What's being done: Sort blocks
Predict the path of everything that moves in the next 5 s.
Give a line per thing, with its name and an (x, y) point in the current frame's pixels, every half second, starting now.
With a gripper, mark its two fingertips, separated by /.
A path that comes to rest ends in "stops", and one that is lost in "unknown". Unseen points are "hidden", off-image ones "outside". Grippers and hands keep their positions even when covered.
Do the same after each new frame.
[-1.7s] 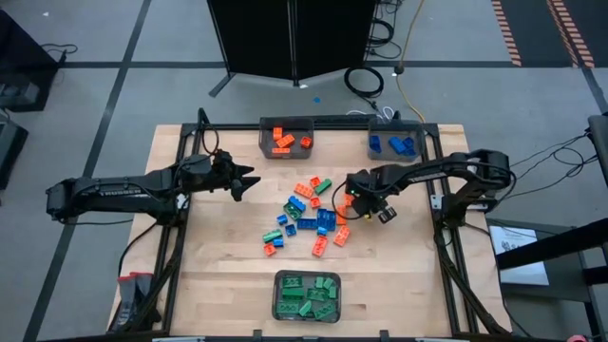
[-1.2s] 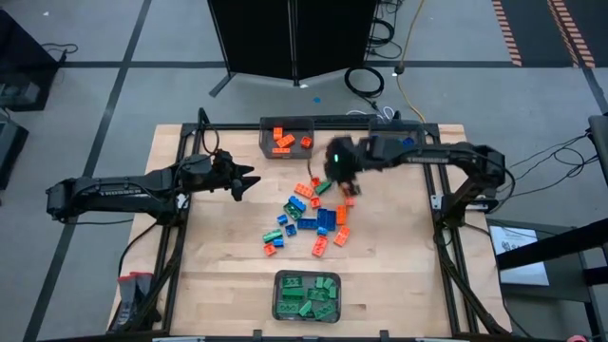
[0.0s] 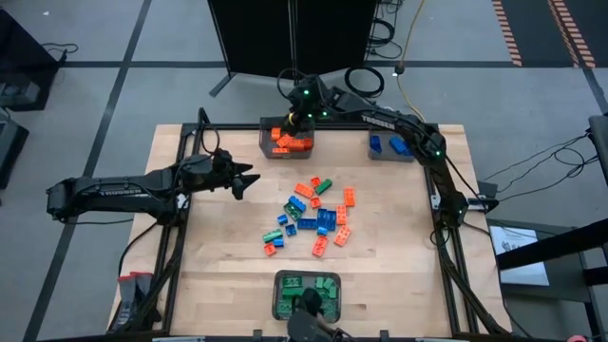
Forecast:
long orange brick: (349, 197) (349, 197) (349, 197) (349, 197) (349, 197) (349, 195) (322, 147) (301, 123) (296, 134) stops
robot's right gripper: (280, 122)/(290, 111) (335, 166)/(336, 152) (339, 182)/(348, 171) (342, 183)/(355, 180) (341, 191)/(354, 188) (345, 199)/(351, 198) (315, 152)/(320, 149) (290, 120)/(295, 119) (285, 121)/(298, 116) (300, 181)/(303, 166) (294, 190)/(298, 176)

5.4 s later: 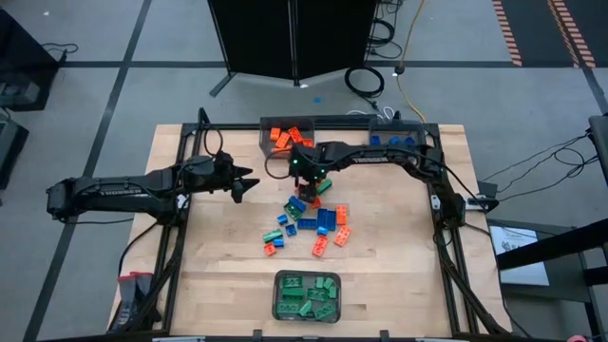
long orange brick: (303, 190) (300, 189) (297, 188) (289, 171) (291, 142) (297, 137) (298, 141) stops
small orange brick: (316, 182) (321, 184) (327, 185) (330, 186) (330, 186) (330, 186) (330, 186) (330, 186) (330, 186) hidden hidden
narrow green brick: (323, 186) (329, 189) (335, 192) (339, 194) stops
robot's right gripper: (302, 191)/(305, 177) (302, 195)/(306, 181) (306, 195)/(307, 188) (296, 182)/(297, 176) (299, 136)/(302, 130) (301, 142)/(309, 131) (311, 158)/(316, 145) (326, 186)/(334, 175) (322, 185)/(332, 175) (326, 191)/(334, 185) (316, 182)/(320, 177)

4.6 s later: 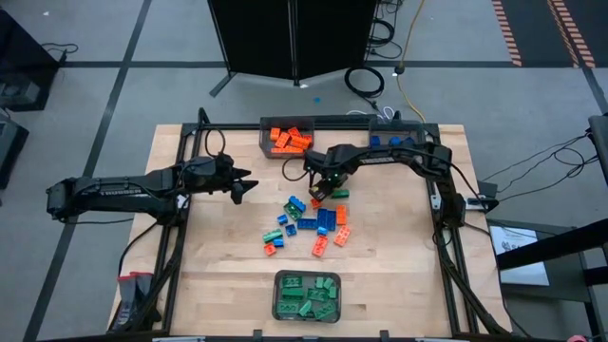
small orange brick: hidden hidden (294, 114) hidden (305, 131) stops
long orange brick: (342, 236) (342, 236) (342, 236) (342, 236) (342, 236) (342, 236) (342, 236) hidden hidden hidden (294, 136)
robot's right gripper: (328, 190)/(333, 186) (308, 170)/(312, 165) (296, 115)/(301, 112) (299, 130)/(305, 127) (299, 142)/(309, 135) (339, 191)/(345, 178) (341, 232)/(337, 216) (345, 245)/(337, 231) (348, 242)/(345, 236) (319, 209)/(318, 202) (294, 125)/(297, 120)

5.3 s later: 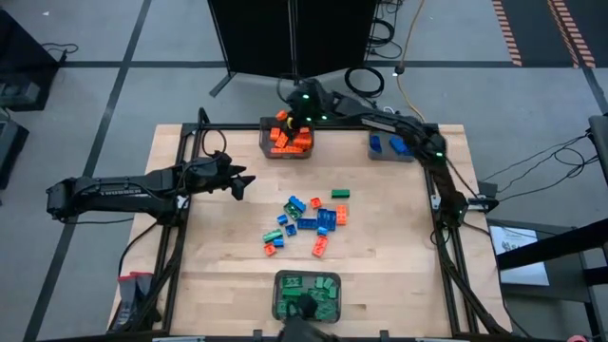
long orange brick: (283, 117) (278, 132) (275, 135) (273, 137) stops
small orange brick: (315, 202) (315, 202) hidden hidden hidden hidden (265, 117) (269, 124) (274, 130) stops
robot's right gripper: (280, 122)/(284, 118) (272, 129)/(281, 122) (298, 168)/(299, 157) (311, 204)/(307, 192) (315, 210)/(311, 198) (316, 204)/(314, 198) (261, 127)/(265, 121) (272, 122)/(277, 119) (266, 129)/(277, 121) (339, 199)/(334, 188) (347, 220)/(341, 213)

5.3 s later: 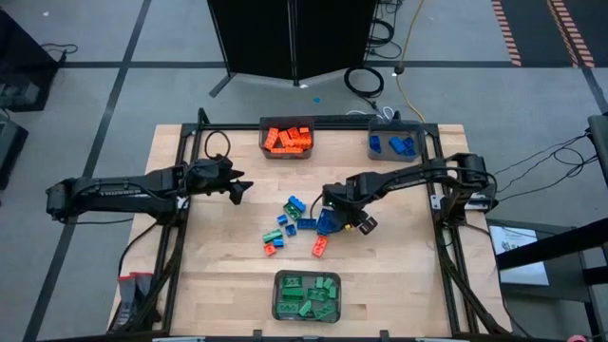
long orange brick: hidden hidden hidden hidden hidden (283, 104) (271, 111) (278, 129) (280, 139) stops
robot's right gripper: (350, 222)/(344, 215) (347, 212)/(340, 205) (350, 213)/(340, 205) (351, 214)/(339, 207) (339, 202)/(335, 196) (280, 98)/(284, 93) (266, 120)/(271, 118) (270, 121)/(282, 119) (278, 164)/(279, 156) (337, 228)/(329, 212) (331, 250)/(317, 236)

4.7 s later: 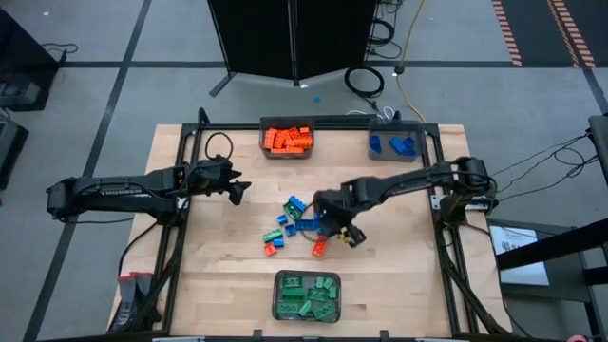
long orange brick: (320, 246) (320, 246) hidden (290, 214) (294, 154) (298, 121) (300, 131) (302, 142) stops
robot's right gripper: (337, 237)/(327, 221) (326, 254)/(312, 240) (328, 253)/(317, 241) (315, 244)/(311, 237) (283, 153)/(284, 146) (297, 126)/(301, 122) (294, 130)/(304, 120) (322, 190)/(319, 176) (332, 217)/(328, 203) (331, 207)/(330, 192) (329, 209)/(328, 194)

